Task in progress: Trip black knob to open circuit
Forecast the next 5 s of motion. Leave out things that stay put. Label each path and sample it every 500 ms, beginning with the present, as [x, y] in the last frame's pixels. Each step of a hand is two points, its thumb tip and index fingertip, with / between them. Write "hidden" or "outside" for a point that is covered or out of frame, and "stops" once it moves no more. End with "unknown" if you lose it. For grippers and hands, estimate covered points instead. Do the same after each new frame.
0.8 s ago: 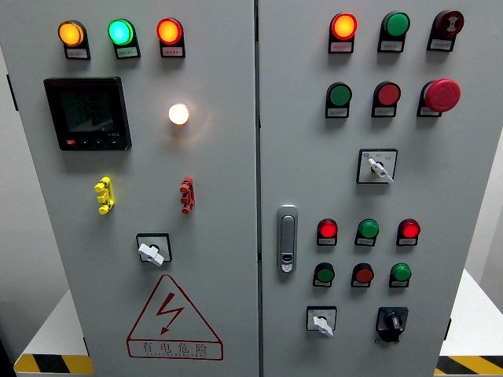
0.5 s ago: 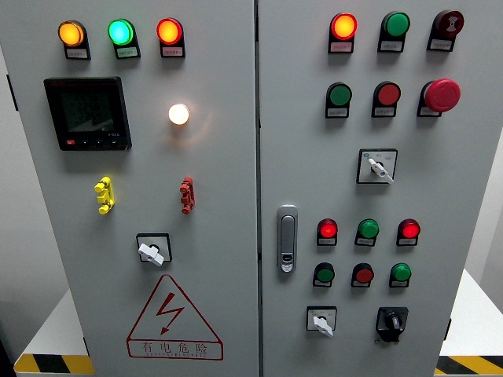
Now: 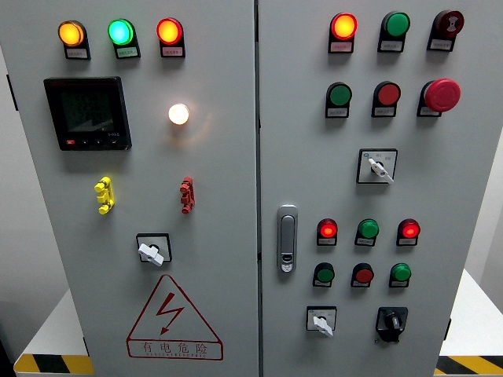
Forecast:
robot hand: outside outside outside outside outside outside outside [434, 375]/[433, 357] [430, 375]/[429, 349] [421, 371]/[420, 341] [411, 367]/[409, 339]

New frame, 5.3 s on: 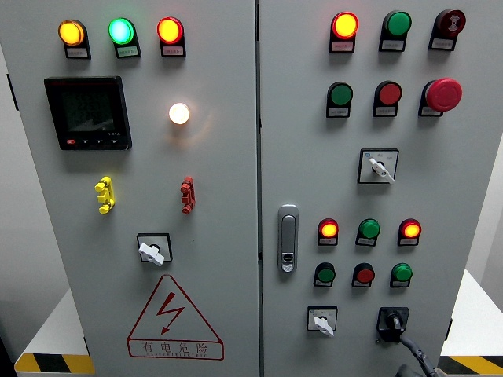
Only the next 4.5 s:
robot hand: [405, 367]/[402, 339] [399, 365]/[399, 336] [395, 365]/[397, 338] [391, 364]/[394, 337] [388, 364]/[391, 337] [386, 364]/[389, 338] [386, 364]/[389, 338] [391, 368]/[391, 340] [402, 370]/[399, 341] [410, 375]/[406, 347]

